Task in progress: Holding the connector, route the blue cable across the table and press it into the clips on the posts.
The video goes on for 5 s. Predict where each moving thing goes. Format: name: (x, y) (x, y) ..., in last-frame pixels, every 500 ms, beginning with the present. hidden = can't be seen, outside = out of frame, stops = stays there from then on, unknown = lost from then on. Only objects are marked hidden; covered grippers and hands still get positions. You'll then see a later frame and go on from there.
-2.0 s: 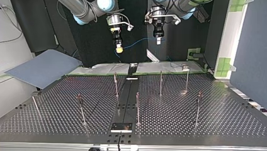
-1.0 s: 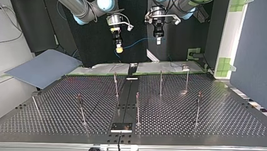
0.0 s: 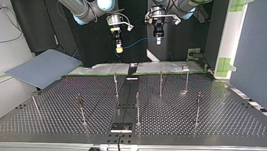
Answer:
robot's left gripper: (157, 43) (157, 43) (157, 43) (157, 43) (157, 43) (157, 43) (157, 43) (159, 42) (159, 42) (159, 42) (164, 39)
robot's right gripper: (120, 50) (120, 50) (120, 50) (120, 50) (120, 50) (120, 50) (121, 49) (124, 42) (124, 42) (124, 42) (124, 49)

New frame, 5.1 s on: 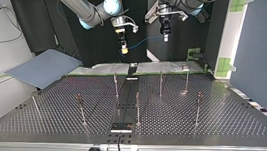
blue cable with connector: (153, 38) (158, 45) (165, 53) (170, 55) (176, 60) (183, 65) (185, 71) (188, 79) (191, 84) (193, 84) (194, 85)
robot's left gripper: (165, 40) (169, 50) (178, 58) (189, 54) (197, 62) (208, 67) (207, 75) (204, 88) (212, 92) (212, 93) (215, 97)
robot's right gripper: (125, 50) (133, 59) (141, 64) (149, 66) (153, 71) (155, 77) (159, 82) (164, 86) (166, 96) (170, 93) (169, 90)

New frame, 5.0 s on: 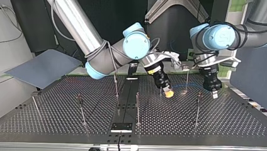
blue cable with connector: (194, 85) (194, 91) (195, 92) (192, 93) (190, 98) (190, 98) (189, 95) (189, 94) (189, 95) stops
robot's left gripper: (215, 97) (219, 102) (221, 106) (217, 113) (219, 114) (220, 110) (224, 105) (213, 91) (210, 83) (204, 86) (193, 98)
robot's right gripper: (169, 90) (168, 92) (167, 96) (162, 100) (158, 104) (156, 106) (157, 106) (158, 105) (154, 106) stops

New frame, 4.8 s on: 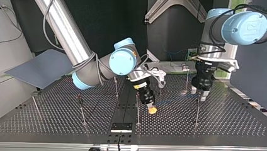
blue cable with connector: (188, 96) (187, 96) (187, 96) (187, 95) (187, 94) (185, 89) (183, 83) (182, 78) (180, 77) (180, 77) (180, 75)
robot's left gripper: (198, 95) (187, 98) (183, 106) (184, 106) (185, 101) (185, 88) (180, 78) (173, 74) (171, 74) (169, 73) (169, 74)
robot's right gripper: (153, 106) (153, 107) (153, 106) (153, 106) (153, 105) (154, 99) (152, 88) (148, 81) (147, 77) (145, 75) (144, 76)

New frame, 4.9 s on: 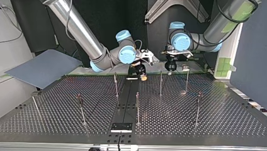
blue cable with connector: (180, 75) (180, 76) (179, 82) (178, 85) (177, 85) (177, 85) (176, 86) (174, 88) stops
robot's left gripper: (169, 74) (170, 78) (172, 84) (173, 89) (172, 85) (174, 73) (167, 69) (149, 74) (144, 74) (145, 74) (147, 84)
robot's right gripper: (144, 75) (142, 77) (140, 79) (137, 82) (137, 82) (135, 83) (134, 84) (130, 85) stops

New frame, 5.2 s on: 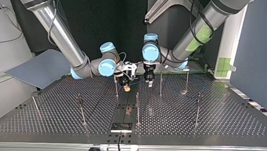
blue cable with connector: (174, 88) (174, 88) (173, 87) (171, 86) (169, 85) (166, 83) (166, 85) (168, 86) (168, 92) (166, 93) (164, 94)
robot's left gripper: (148, 84) (149, 82) (148, 81) (145, 81) (145, 83) (145, 85) (147, 90) (144, 96) (154, 101) (151, 108) (150, 110)
robot's right gripper: (128, 86) (128, 86) (127, 87) (119, 94) (117, 91) (111, 87) (108, 92) (111, 92) (110, 96) (109, 98) (103, 106)

